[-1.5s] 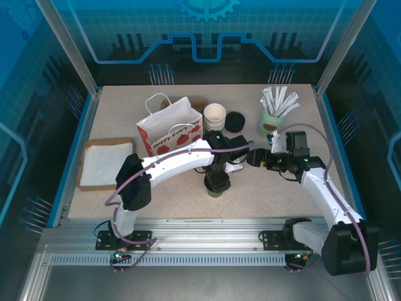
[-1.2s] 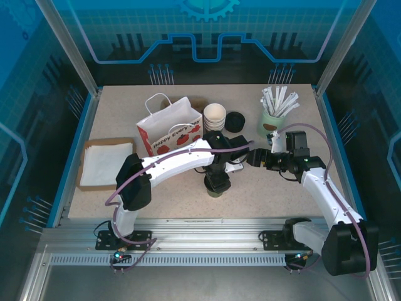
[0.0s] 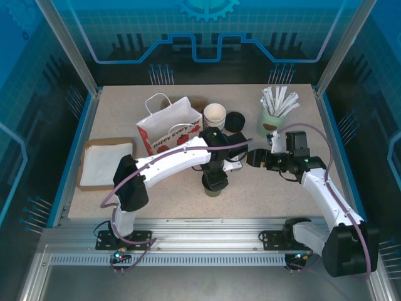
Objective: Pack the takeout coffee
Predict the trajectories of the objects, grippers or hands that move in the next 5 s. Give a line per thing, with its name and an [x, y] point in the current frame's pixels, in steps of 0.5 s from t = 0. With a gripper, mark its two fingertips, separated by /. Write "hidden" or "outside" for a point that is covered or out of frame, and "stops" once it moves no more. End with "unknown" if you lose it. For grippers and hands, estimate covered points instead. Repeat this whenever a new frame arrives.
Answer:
green coffee cup with black lid: [213, 185] [217, 152] [195, 98] [184, 107] [173, 116] [163, 125] [159, 131] [157, 135] [158, 138] stops
robot's left gripper: [209, 173]/[216, 187] [202, 140]/[210, 157] [172, 92]/[185, 106] [148, 100]/[162, 110] [146, 112]/[158, 121] [151, 118]/[162, 127] [150, 122]/[161, 131] [151, 125]/[162, 134] [153, 130]/[163, 139] [156, 129]/[164, 138] [157, 128]/[165, 138]
robot's right gripper: [246, 157]/[258, 160] [248, 150]/[262, 152] [242, 151]/[256, 151] [226, 145]/[240, 143] [217, 147]/[230, 144] [217, 147]/[231, 143] [217, 148]/[230, 145] [217, 150]/[230, 146] [217, 151]/[230, 147] [217, 151]/[230, 148] [203, 120]/[213, 117]

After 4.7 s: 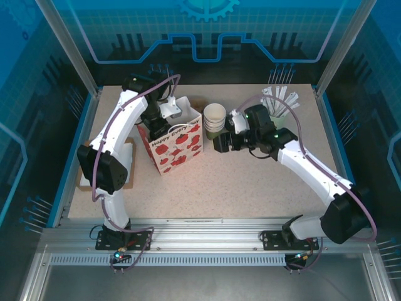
robot's right gripper: [214, 143]/[227, 140] [197, 117]/[207, 114] [194, 112]/[202, 109] [193, 110]/[197, 108] stops

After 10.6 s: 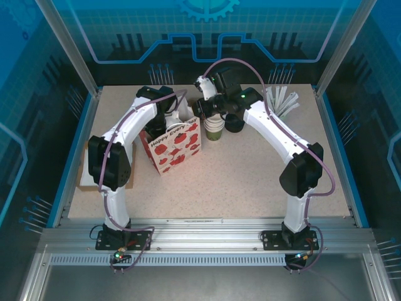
robot's left gripper: [157, 140]/[165, 149] [158, 140]/[166, 149] [159, 140]/[167, 149] [158, 139]/[168, 150] [159, 134]/[169, 146] [159, 123]/[171, 137] [157, 115]/[170, 129] [153, 101]/[171, 113] [150, 99]/[168, 106] [167, 109]/[181, 114] [197, 121]/[209, 130]
robot's right gripper: [193, 111]/[194, 110] [192, 111]/[193, 111] [192, 111]/[193, 111] [192, 111]/[194, 111] [192, 111]/[194, 110] [192, 111]/[194, 111] [192, 111]/[194, 111] [189, 108]/[197, 106] [185, 100]/[199, 96] [209, 89]/[227, 84] [261, 99]/[276, 99]

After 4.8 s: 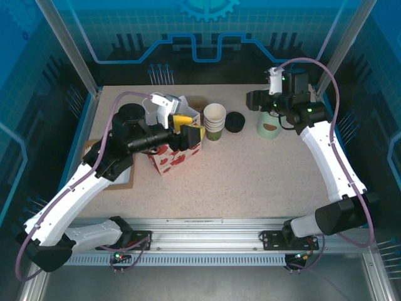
white paper-wrapped straw: hidden [270, 105] hidden hidden [268, 103] [232, 100] [195, 100] [186, 109] hidden hidden hidden
robot's left gripper: [192, 120]/[204, 128] [197, 121]/[210, 130] [197, 121]/[210, 130] [197, 121]/[210, 130] [193, 120]/[208, 129] [147, 110]/[166, 113] [123, 118]/[144, 116] [116, 119]/[137, 115] [99, 141]/[115, 131] [103, 163]/[114, 152] [106, 166]/[118, 157]
robot's right gripper: [249, 97]/[268, 95] [263, 105]/[275, 104] [264, 107]/[270, 106] [268, 106]/[269, 106] [276, 94]/[277, 94] [254, 78]/[254, 78] [205, 97]/[205, 97] [189, 108]/[191, 107] [188, 109]/[197, 103] [211, 111]/[225, 103] [213, 108]/[227, 100]

